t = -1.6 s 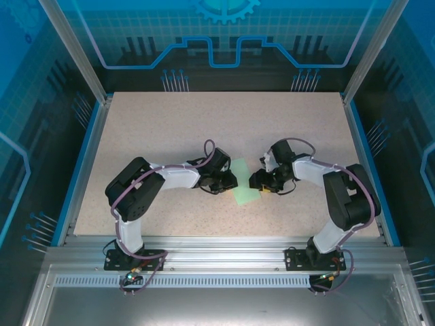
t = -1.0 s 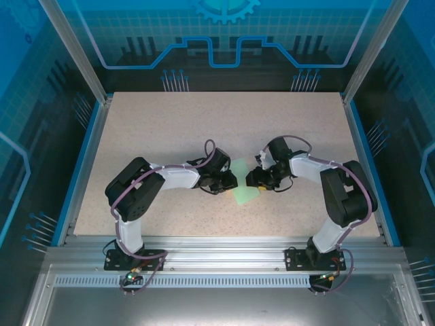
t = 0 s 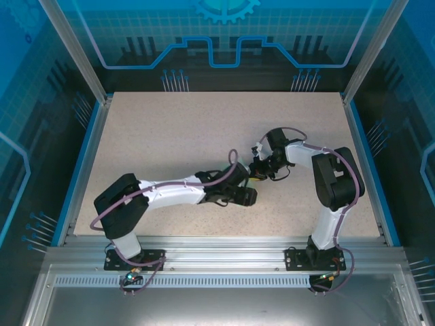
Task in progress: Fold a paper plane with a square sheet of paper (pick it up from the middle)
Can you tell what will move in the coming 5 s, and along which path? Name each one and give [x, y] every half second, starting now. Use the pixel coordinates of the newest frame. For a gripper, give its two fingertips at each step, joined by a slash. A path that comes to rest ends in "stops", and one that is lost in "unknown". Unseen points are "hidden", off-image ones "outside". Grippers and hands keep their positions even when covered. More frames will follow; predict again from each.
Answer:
robot's left gripper: [237, 194]/[252, 198] [243, 192]/[259, 200] [243, 193]/[247, 195] [242, 191]/[256, 199] [241, 191]/[249, 195] [241, 193]/[242, 193] [236, 196]/[236, 196] [235, 195]/[235, 196] [232, 192]/[232, 192] stops
robot's right gripper: [246, 178]/[246, 178] [245, 178]/[245, 178] [245, 178]/[246, 179] [245, 179]/[246, 179] [245, 178]/[246, 179] [245, 178]/[247, 179] [244, 169]/[247, 170] [237, 173]/[239, 174] stops

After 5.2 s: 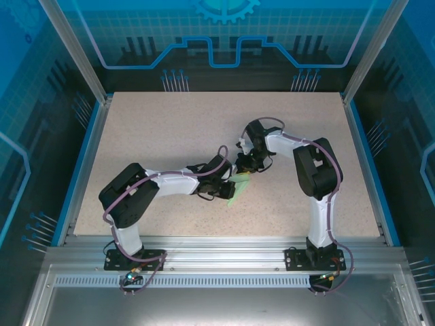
robot's left gripper: [231, 193]/[232, 193] [230, 193]/[231, 193] [230, 193]/[232, 193] [229, 192]/[234, 194] [224, 190]/[229, 191] [219, 186]/[226, 187] [227, 191]/[232, 191] [234, 198]/[237, 198] [233, 196]/[237, 196] [234, 194]/[239, 193] [233, 197]/[238, 197]
robot's right gripper: [237, 174]/[240, 174] [242, 177]/[244, 177] [237, 185]/[238, 185] [238, 188]/[239, 189] stops

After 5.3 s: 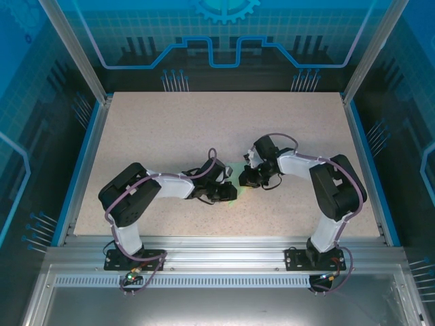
robot's left gripper: [234, 198]/[236, 198] [234, 198]/[236, 198] [235, 198]/[235, 198] [235, 198]/[236, 198] [234, 198]/[236, 198] [234, 197]/[238, 197] [237, 200]/[241, 200] [233, 203]/[237, 203] [229, 207]/[233, 208] [218, 212]/[222, 212] [235, 195]/[238, 195]
robot's right gripper: [240, 186]/[241, 186] [239, 190]/[240, 190] [250, 181]/[251, 181] [249, 174]/[251, 174] [241, 190]/[241, 190] stops

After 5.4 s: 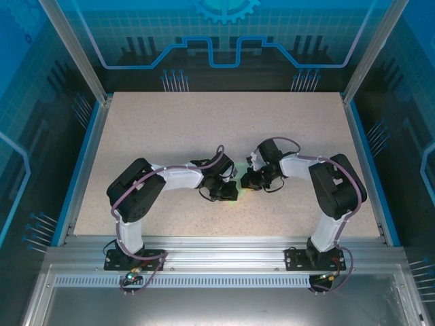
robot's left gripper: [233, 200]/[235, 200] [233, 200]/[235, 200] [233, 201]/[234, 201] [233, 201]/[235, 201] [234, 190]/[238, 190] [232, 187]/[235, 187] [231, 190]/[233, 190] [230, 190]/[231, 190] [230, 190]/[231, 190] [230, 190]/[232, 190] [226, 186]/[235, 186]
robot's right gripper: [241, 188]/[242, 188] [239, 189]/[240, 189] [250, 180]/[251, 181] [255, 174]/[257, 175] [251, 179]/[256, 181] [247, 180]/[254, 183] [245, 182]/[252, 185] [246, 181]/[254, 185] [243, 181]/[249, 184] [242, 183]/[247, 185] [244, 185]/[244, 186]

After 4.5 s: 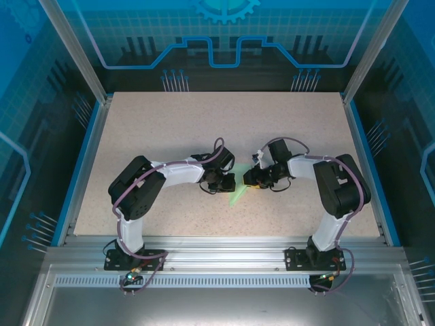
robot's left gripper: [230, 190]/[232, 190] [226, 186]/[235, 186] [229, 196]/[241, 199] [228, 193]/[238, 196] [228, 196]/[238, 199] [229, 196]/[233, 198] [230, 197]/[231, 197] stops
robot's right gripper: [242, 183]/[247, 185] [244, 185]/[244, 186] [242, 182]/[242, 182] [242, 183]/[243, 183] [241, 182]/[242, 182] [241, 182]/[242, 183] [241, 183]/[242, 183] [240, 176]/[247, 178] [237, 180]/[240, 181] [230, 179]/[232, 179] [230, 179]/[232, 179]

